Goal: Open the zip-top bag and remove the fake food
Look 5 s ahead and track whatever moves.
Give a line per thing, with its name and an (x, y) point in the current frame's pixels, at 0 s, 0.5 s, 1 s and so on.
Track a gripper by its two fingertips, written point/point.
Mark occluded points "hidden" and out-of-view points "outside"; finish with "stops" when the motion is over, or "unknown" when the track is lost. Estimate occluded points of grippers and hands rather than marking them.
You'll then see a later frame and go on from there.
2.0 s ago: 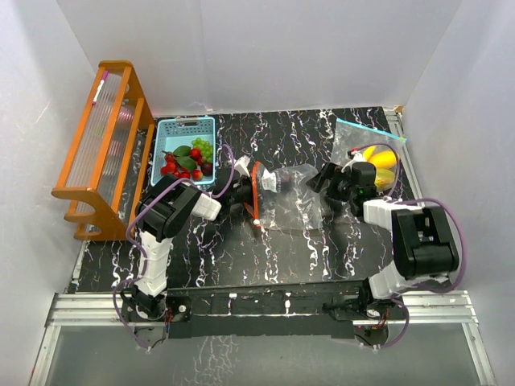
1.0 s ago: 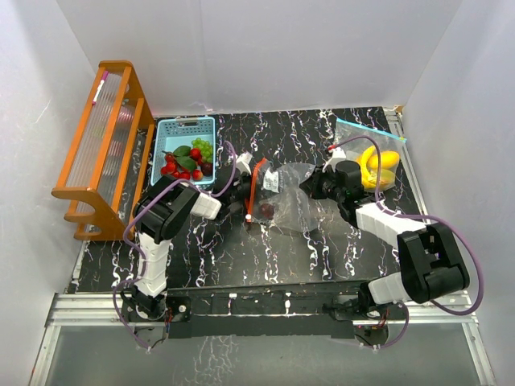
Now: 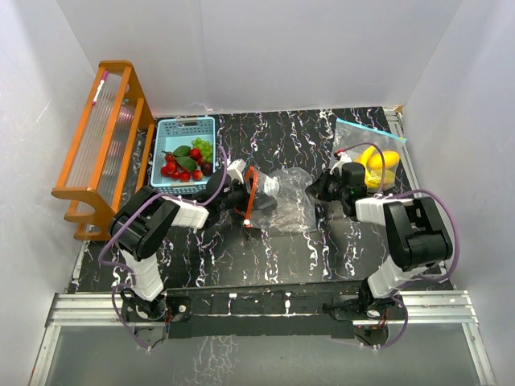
clear zip bag with orange zipper: (281, 200) (276, 200) (270, 199) (273, 200) (274, 201) (271, 203) (272, 204) (278, 204) (284, 205) (290, 208) (285, 206)
dark purple fake fruit: (262, 210) (260, 211) (258, 211) (262, 213) (266, 216) (270, 220) (275, 222) (282, 222) (287, 221) (291, 222) (281, 219)
robot's left gripper: (260, 201)/(272, 201) (257, 202)/(270, 201) (260, 200)/(272, 199) (269, 202)/(275, 203) (268, 203)/(281, 203) (277, 207)/(283, 206) (272, 212)/(282, 212) (266, 214)/(281, 214) (276, 215)/(290, 215) (287, 224)/(297, 226) (282, 225)/(291, 226)
robot's right gripper: (306, 189)/(307, 189) (296, 185)/(297, 185) (291, 188)/(291, 188) (291, 188)/(292, 188) (285, 192)/(286, 192) (277, 203)/(277, 203) (289, 196)/(289, 196) (292, 192)/(293, 192) (290, 194)/(290, 194) (290, 197)/(290, 197) (294, 195)/(294, 195)

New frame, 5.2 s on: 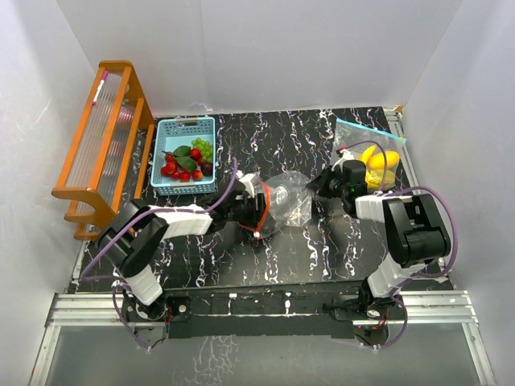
clear zip bag with orange zipper: (279, 203) (253, 195) (256, 185) (256, 185) (256, 185) (259, 164) (292, 136) (299, 131) stops
dark purple fake fruit: (271, 217) (239, 188) (206, 145) (174, 141) (174, 139) hidden hidden hidden hidden hidden hidden
robot's left gripper: (266, 222)/(274, 223) (232, 186)/(241, 184) (200, 143)/(209, 138) (174, 138)/(192, 124) (184, 152)/(204, 141) (187, 163)/(206, 153) (189, 163)/(208, 153) (196, 163)/(215, 153) stops
robot's right gripper: (308, 185)/(308, 185) (313, 183)/(313, 183) (308, 183)/(309, 183) (306, 182)/(307, 182) (277, 174)/(293, 174) (282, 151)/(282, 151) (311, 118)/(332, 121) (326, 162)/(347, 166) (332, 170)/(335, 170) (305, 188)/(305, 188) (307, 178)/(318, 178)

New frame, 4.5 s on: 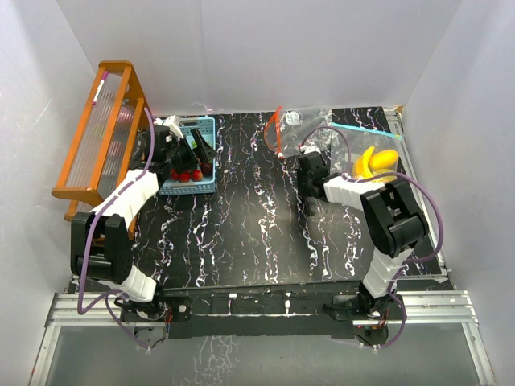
blue-zipper bag of yellow fake fruit: (365, 158) (365, 158) (365, 159) (352, 164) (320, 180) (298, 189) (294, 189) (295, 188) (279, 179) (258, 163) (260, 180)
robot's left gripper: (198, 163)/(217, 154) (199, 162)/(218, 154) (205, 164)/(224, 156) (205, 164)/(224, 156) (205, 164)/(225, 157) (237, 169)/(255, 165) (262, 180)/(278, 178) (281, 168)/(281, 168) (266, 152)/(266, 152) (256, 146)/(256, 146) (255, 156)/(255, 156)
robot's right gripper: (303, 190)/(304, 190) (308, 176)/(321, 177) (347, 143)/(369, 149) (352, 161)/(364, 163) (311, 185)/(318, 184) (294, 195)/(300, 193) (291, 194)/(297, 193) (290, 194)/(296, 192) (301, 161)/(324, 156) (308, 156)/(323, 147) (301, 151)/(306, 138)

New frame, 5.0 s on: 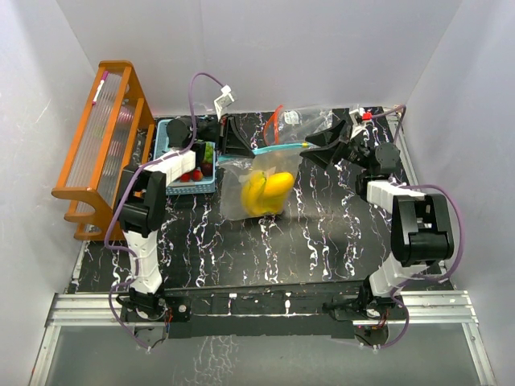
blue-zipper bag of yellow fake fruit: (260, 180) (262, 181) (258, 180) (263, 178) (269, 177) (272, 177) (272, 179) (273, 180) (272, 179) (272, 178) (274, 182)
robot's left gripper: (255, 156)/(255, 156) (259, 156)/(259, 156) (259, 157)/(259, 157) (260, 155)/(260, 155) (246, 128)/(246, 131) (266, 136)/(269, 148) (277, 150)/(277, 162) (286, 160)/(287, 168) (286, 165)/(286, 165) (288, 159)/(288, 159) (289, 160)/(289, 160)
robot's right gripper: (301, 151)/(306, 138) (300, 153)/(301, 147) (294, 153)/(294, 151) (287, 160)/(287, 159) (298, 154)/(298, 153) (280, 166)/(280, 166) (284, 170)/(284, 170) (286, 168)/(287, 167) (288, 169)/(299, 157) (293, 174)/(302, 163) (294, 165)/(296, 162)

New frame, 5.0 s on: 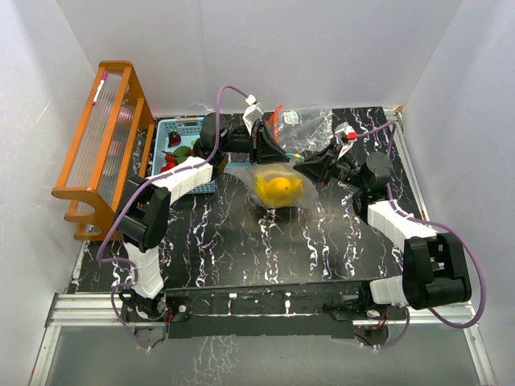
robot's left gripper: (289, 159)/(289, 159) (289, 162)/(289, 162) (291, 157)/(289, 165) (297, 147)/(297, 153) (297, 147)/(295, 153) (302, 157)/(300, 162) (301, 159)/(301, 159) (301, 159)/(301, 159) (294, 163)/(294, 163) stops
robot's right gripper: (294, 165)/(295, 162) (293, 158)/(294, 157) (295, 160)/(295, 160) (294, 163)/(295, 163) (294, 163)/(295, 162) (294, 163)/(294, 162) (295, 163)/(295, 163) (297, 162)/(297, 161) (297, 162)/(297, 162) (296, 158)/(304, 147) (293, 156)/(298, 149)

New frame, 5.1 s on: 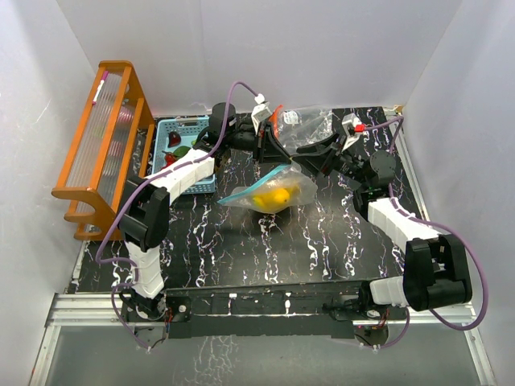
robot's left gripper: (291, 161)/(291, 161) (291, 159)/(291, 159) (290, 160)/(290, 160) (285, 164)/(285, 164) (287, 158)/(287, 158) (287, 157)/(287, 157) (284, 159)/(284, 159) (283, 156)/(283, 156) (280, 147)/(280, 148) stops
robot's right gripper: (294, 155)/(297, 149) (293, 156)/(296, 152) (294, 155)/(294, 154) (300, 150)/(300, 149) (289, 153)/(291, 147) (288, 150)/(288, 150) (293, 146)/(293, 145) (283, 141)/(291, 132) (278, 139)/(291, 143) (275, 135)/(288, 142) (279, 140)/(283, 142)

